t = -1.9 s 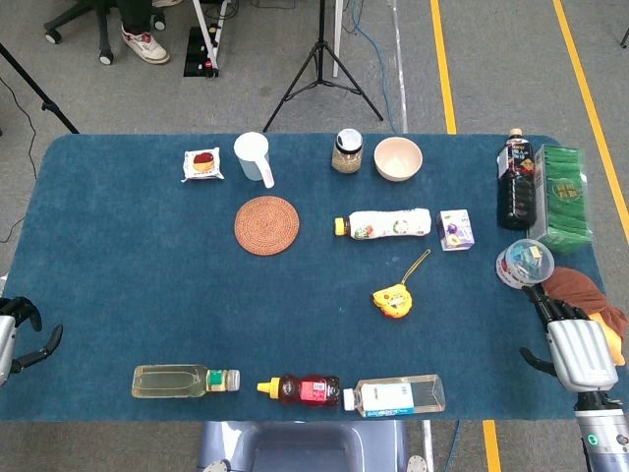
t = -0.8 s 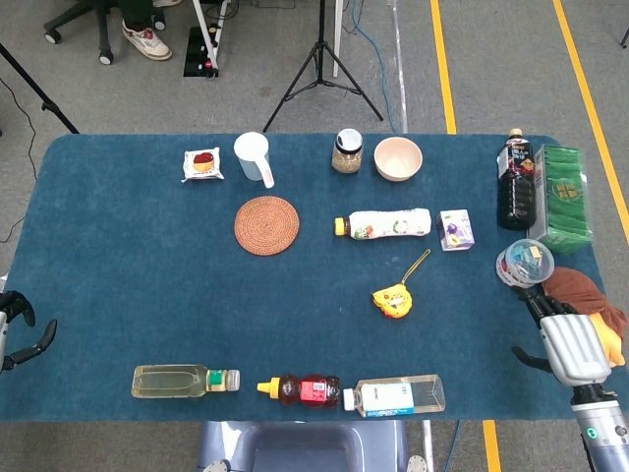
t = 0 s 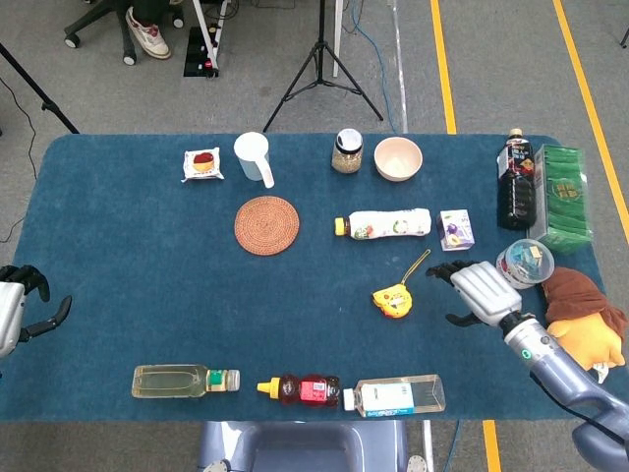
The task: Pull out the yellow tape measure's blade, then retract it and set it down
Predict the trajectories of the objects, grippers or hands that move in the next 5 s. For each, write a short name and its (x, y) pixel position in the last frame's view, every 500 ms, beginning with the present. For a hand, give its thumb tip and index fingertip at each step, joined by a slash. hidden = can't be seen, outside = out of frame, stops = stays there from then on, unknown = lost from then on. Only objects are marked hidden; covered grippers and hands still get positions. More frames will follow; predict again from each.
yellow tape measure: (393, 301) (393, 301) (393, 301) (393, 301) (392, 302) (394, 302) (398, 299) (396, 296) (381, 303) (367, 309) (358, 312)
left robot hand: (70, 296)/(46, 300) (71, 284)/(46, 288) (65, 281)/(40, 286) (57, 283)/(33, 288) (53, 284)/(29, 289) (58, 285)/(34, 291) (90, 285)/(67, 289) (163, 280)/(143, 280) (231, 283)/(214, 280) (276, 298)/(258, 287) (294, 299)/(277, 288)
right robot hand: (446, 316)/(427, 274) (425, 317)/(401, 278) (414, 320)/(386, 282) (408, 321)/(379, 282) (404, 320)/(377, 284) (405, 320)/(381, 285) (408, 318)/(388, 282) (405, 315)/(385, 279) (391, 321)/(368, 285) (378, 327)/(354, 291) (369, 330)/(345, 294)

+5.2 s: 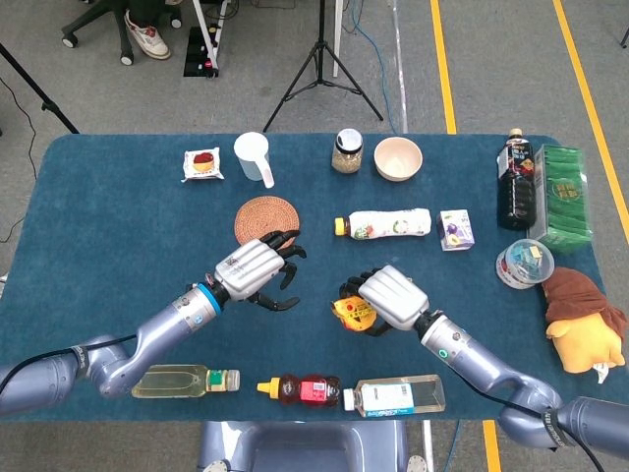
yellow tape measure: (355, 313) (347, 310) (343, 308) (339, 309) stops
left robot hand: (299, 299)/(282, 288) (298, 300)/(286, 288) (298, 302)/(292, 285) (303, 311)/(300, 288) (310, 315)/(307, 290) (312, 316)/(309, 292) (314, 319)/(311, 295) (316, 318)/(312, 296) stops
right robot hand: (366, 331)/(342, 295) (358, 329)/(334, 293) (353, 327)/(330, 290) (349, 329)/(326, 292) (344, 330)/(321, 293) stops

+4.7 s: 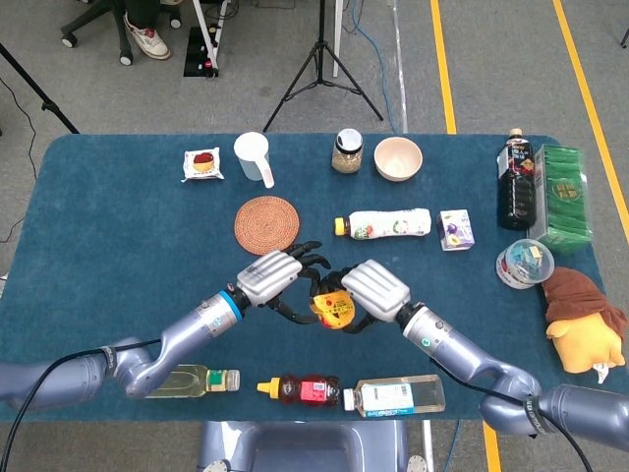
yellow tape measure: (334, 309) (334, 309) (335, 308) (337, 305) (338, 304) (343, 304) (353, 304) (368, 305) (382, 303) (390, 302) (389, 302)
left robot hand: (318, 319)/(313, 297) (318, 312)/(313, 297) (318, 307)/(313, 298) (316, 304)/(312, 300) (315, 303)/(309, 297) (309, 301)/(302, 295) (298, 300)/(291, 295) (275, 298)/(268, 293) (242, 296)/(236, 291) (208, 290)/(201, 286) (178, 284)/(170, 281)
right robot hand: (343, 329)/(321, 291) (343, 329)/(321, 291) (343, 328)/(322, 290) (344, 326)/(324, 288) (346, 325)/(327, 287) (351, 324)/(332, 286) (362, 324)/(343, 287) (377, 324)/(358, 286) (391, 323)/(373, 285) (398, 322)/(381, 283) (397, 322)/(380, 283)

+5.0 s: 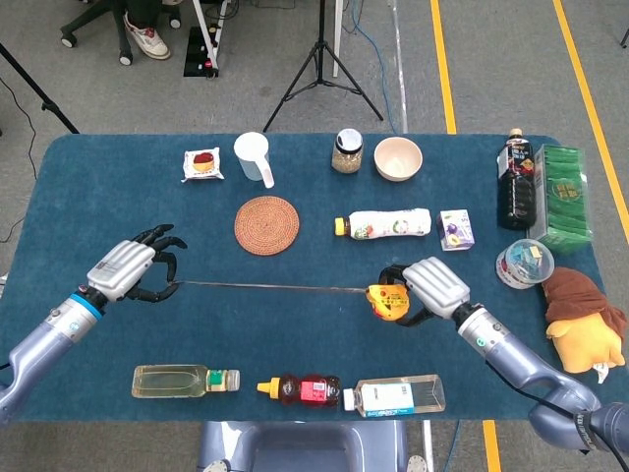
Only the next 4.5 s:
yellow tape measure: (389, 302) (388, 303) (381, 304) (371, 304) (371, 303) (380, 302) (386, 301) stops
left robot hand: (178, 284)/(170, 281) (177, 284)/(168, 281) (217, 289)/(209, 285) (264, 290)/(257, 287) (280, 304)/(289, 275) (243, 287)/(255, 247) (192, 285)/(201, 244) (147, 283)/(149, 249) (96, 283)/(87, 274) (52, 286)/(35, 293)
right robot hand: (397, 322)/(380, 283) (396, 323)/(379, 284) (389, 324)/(372, 285) (378, 324)/(362, 285) (378, 324)/(362, 284) (389, 322)/(371, 283) (396, 318)/(374, 270) (405, 306)/(386, 261) (443, 289)/(438, 266) (489, 285)/(494, 275)

